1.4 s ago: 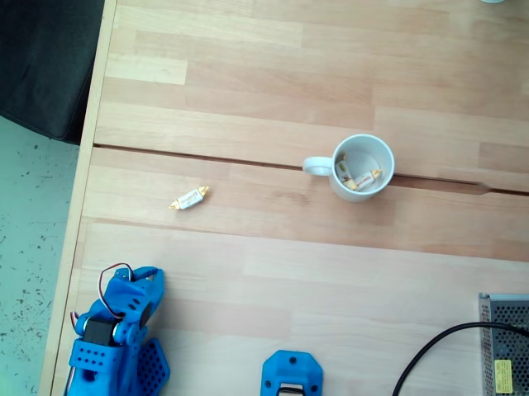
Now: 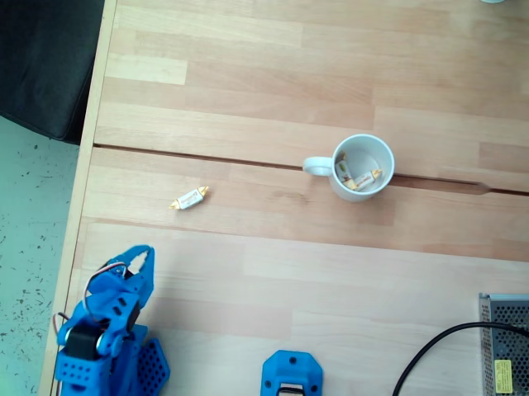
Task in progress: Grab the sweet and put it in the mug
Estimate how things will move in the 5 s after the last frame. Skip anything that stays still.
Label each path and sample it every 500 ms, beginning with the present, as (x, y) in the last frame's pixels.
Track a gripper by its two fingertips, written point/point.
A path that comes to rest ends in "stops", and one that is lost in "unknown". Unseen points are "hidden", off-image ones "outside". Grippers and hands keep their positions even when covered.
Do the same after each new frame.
gripper: (150, 245)/(150, 245) (167, 237)/(162, 231) (189, 232)/(181, 216) (198, 209)/(189, 195) (187, 208)/(175, 196) (191, 207)/(180, 195) (193, 202)/(182, 190) (201, 207)/(189, 195) (202, 208)/(190, 197) (203, 208)/(189, 199) (207, 202)/(193, 193)

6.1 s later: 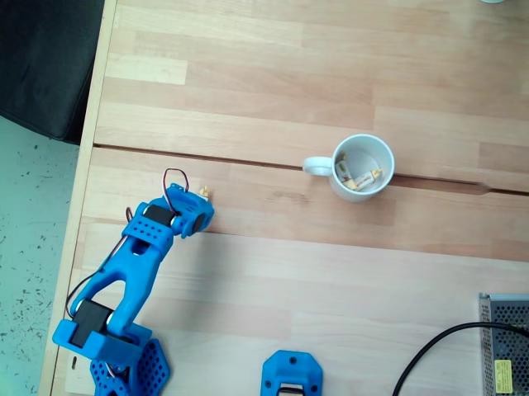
white and gold wrapped sweet: (198, 205) (238, 208) (279, 211) (319, 215) (357, 202) (361, 173) (365, 169) (379, 177) (386, 179) (388, 176) (372, 152)
gripper: (207, 203)/(200, 199) (219, 184)/(213, 179) (274, 194)/(271, 186) (330, 221)/(328, 212) (374, 208)/(373, 199) (373, 171)/(370, 162) (376, 168)/(374, 159) (396, 181)/(395, 172) (402, 183)/(400, 174) (404, 181)/(401, 172) (386, 155)/(382, 146)

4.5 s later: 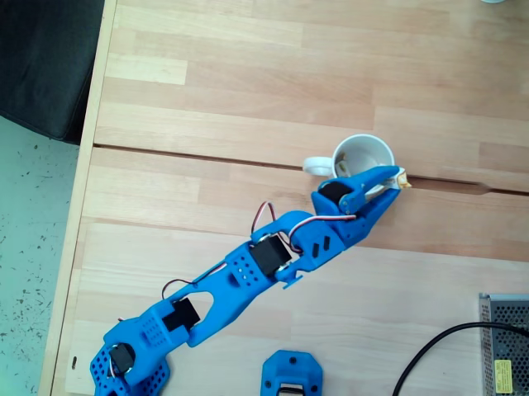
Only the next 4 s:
white and gold wrapped sweet: (388, 176) (372, 152) (373, 152) (367, 160) (363, 165) stops
gripper: (404, 181)/(401, 172) (386, 155)/(382, 146) (386, 155)/(383, 146) (387, 154)/(382, 142) (385, 155)/(385, 154) (357, 178)/(357, 178) (250, 215)/(250, 215) (154, 238)/(154, 238) (145, 242)/(144, 242)

